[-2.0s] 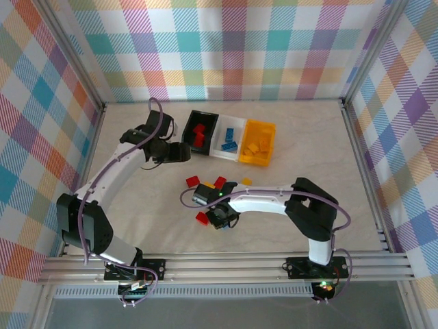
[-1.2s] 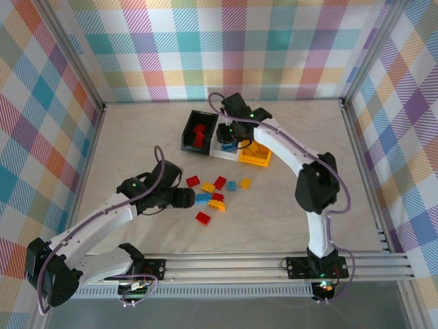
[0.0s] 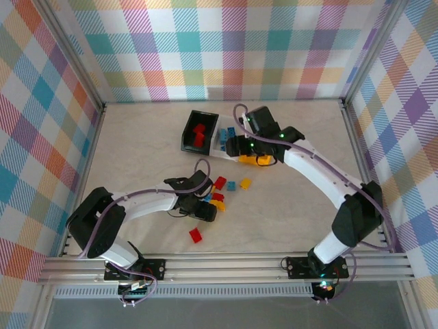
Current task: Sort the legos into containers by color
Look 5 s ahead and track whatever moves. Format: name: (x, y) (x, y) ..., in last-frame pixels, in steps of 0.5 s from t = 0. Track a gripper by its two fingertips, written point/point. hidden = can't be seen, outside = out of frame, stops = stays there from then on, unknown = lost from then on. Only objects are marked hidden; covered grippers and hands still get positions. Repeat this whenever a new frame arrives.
red lego brick: (196, 235) (194, 245) (194, 246) (194, 247) hidden hidden hidden hidden (189, 150) (195, 140) (201, 138)
robot's left gripper: (195, 211)/(211, 216) (191, 214)/(208, 219) (177, 233)/(198, 238) (182, 237)/(203, 243) (185, 240)/(204, 246) (185, 241)/(197, 244) (180, 225)/(191, 226) (176, 169)/(187, 168) (183, 149)/(193, 148) (191, 135)/(201, 134) (195, 134)/(207, 132)
robot's right gripper: (230, 148)/(246, 146) (229, 175)/(246, 172) (231, 187)/(247, 184) (236, 188)/(253, 185) (238, 190)/(257, 187) (238, 194)/(257, 192) (218, 199)/(237, 194) (206, 208)/(227, 203) (207, 210)/(222, 205) (207, 211)/(218, 207) (213, 210)/(218, 208)

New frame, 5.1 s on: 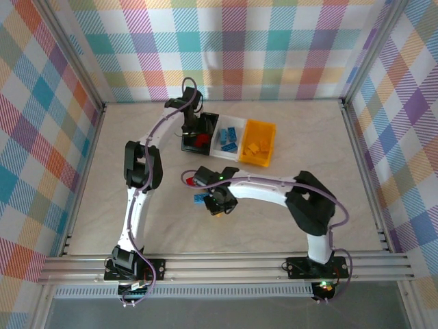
rounded yellow lego brick: (218, 212) hidden hidden (255, 142) (254, 139) hidden hidden (254, 138) stops
red lego brick: (193, 181) (193, 181) (193, 181) hidden (193, 182) (193, 182) (193, 182) (190, 149) (195, 144) stops
robot's left gripper: (195, 134)/(207, 132) (194, 135)/(211, 133) (194, 169)/(213, 170) (182, 183)/(205, 184) (182, 180)/(203, 178) (186, 180)/(202, 178) (188, 181)/(199, 179) (183, 147)/(194, 145) (191, 127)/(201, 126) (193, 130)/(206, 128) (193, 131)/(207, 129)
robot's right gripper: (215, 209)/(221, 207) (247, 160)/(252, 160) (252, 137)/(258, 138) (248, 137)/(259, 138) (248, 138)/(260, 139) (246, 153)/(258, 153) (242, 159)/(254, 159) (226, 184)/(240, 181) (216, 189)/(232, 184) (212, 186)/(226, 178) (215, 185)/(228, 177)

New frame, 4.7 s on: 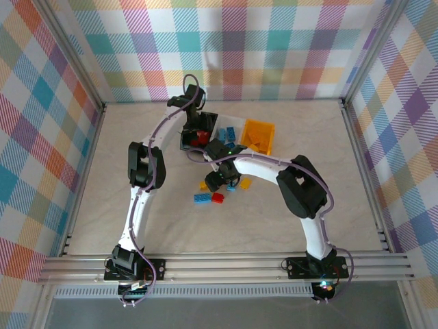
robot's left gripper: (193, 130)/(207, 128) (192, 133)/(206, 132) (190, 136)/(205, 134) (174, 155)/(190, 154) (174, 184)/(191, 183) (178, 184)/(194, 184) (196, 180)/(211, 183) (203, 181)/(209, 183) (215, 159)/(219, 160) (251, 138)/(255, 138) (253, 137)/(265, 139)
robot's right gripper: (213, 186)/(227, 177) (215, 184)/(228, 176) (217, 180)/(225, 175) (207, 154)/(217, 149) (196, 131)/(206, 127) (196, 126)/(212, 121) (227, 140)/(245, 135) (238, 157)/(256, 153) (260, 170)/(279, 170) (265, 187)/(284, 188) (260, 193)/(278, 195)

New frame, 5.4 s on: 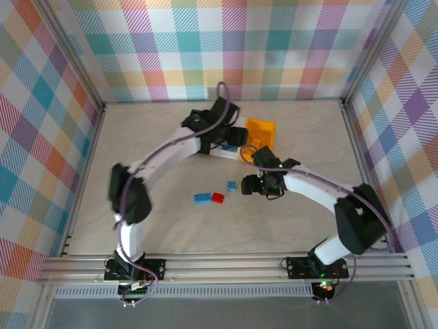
yellow lego brick: hidden hidden (244, 184) (246, 185) (246, 181) hidden (261, 142) (264, 140) stops
robot's left gripper: (227, 135)/(243, 138) (186, 174)/(203, 177) (180, 174)/(198, 177) (176, 176)/(193, 178) (176, 178)/(194, 180) (177, 193)/(194, 195) (178, 197)/(199, 200) (186, 194)/(207, 196) (176, 186)/(199, 186) (170, 190)/(193, 190) (168, 193)/(191, 192)
robot's right gripper: (246, 190)/(265, 190) (241, 174)/(257, 176) (241, 179)/(257, 182) (242, 181)/(253, 183) (244, 181)/(251, 182) (253, 137)/(261, 139) (248, 135)/(265, 137) (232, 166)/(249, 164) (226, 185)/(242, 182) (229, 186)/(238, 185) (227, 176)/(234, 175)

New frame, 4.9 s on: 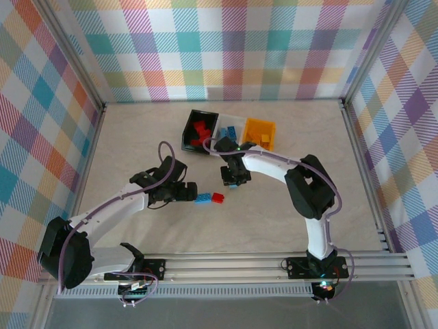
small blue lego brick: (233, 184) (231, 151) hidden (233, 141) (233, 141) (233, 141) (233, 141) hidden hidden hidden (233, 141)
red lego brick: (218, 198) (218, 198) (218, 198) (218, 198) hidden hidden hidden hidden hidden hidden (196, 137)
robot's left gripper: (168, 193)/(191, 192) (167, 195)/(189, 194) (166, 194)/(188, 193) (165, 195)/(187, 193) (162, 199)/(184, 194) (161, 201)/(182, 195) (160, 201)/(181, 195) (164, 203)/(185, 196) (172, 207)/(194, 203) (186, 201)/(208, 200) (192, 195)/(213, 195)
robot's right gripper: (229, 182)/(236, 181) (220, 127)/(228, 126) (221, 133)/(234, 131) (222, 183)/(233, 174) (212, 201)/(221, 189) (215, 199)/(223, 188) (218, 193)/(223, 187) (207, 144)/(214, 140) (194, 133)/(206, 128) (214, 134)/(228, 128) (232, 163)/(246, 159)

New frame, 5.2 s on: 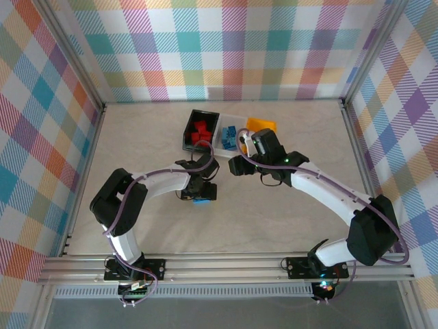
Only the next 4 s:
long blue lego brick: (201, 199) (212, 177) (222, 158) (225, 149) (227, 140) (229, 136) stops
robot's left gripper: (192, 195)/(211, 196) (194, 195)/(208, 196) (220, 148)/(234, 149) (220, 131)/(233, 133) (220, 127)/(236, 128) (219, 126)/(237, 128) (205, 120)/(226, 121) (158, 157)/(184, 155) (140, 163)/(167, 163)
robot's right gripper: (231, 164)/(245, 160) (233, 167)/(247, 162) (255, 175)/(270, 172) (263, 188)/(278, 186) (264, 189)/(280, 188) (265, 191)/(280, 190) (261, 188)/(283, 182) (290, 161)/(313, 161) (285, 158)/(307, 157)

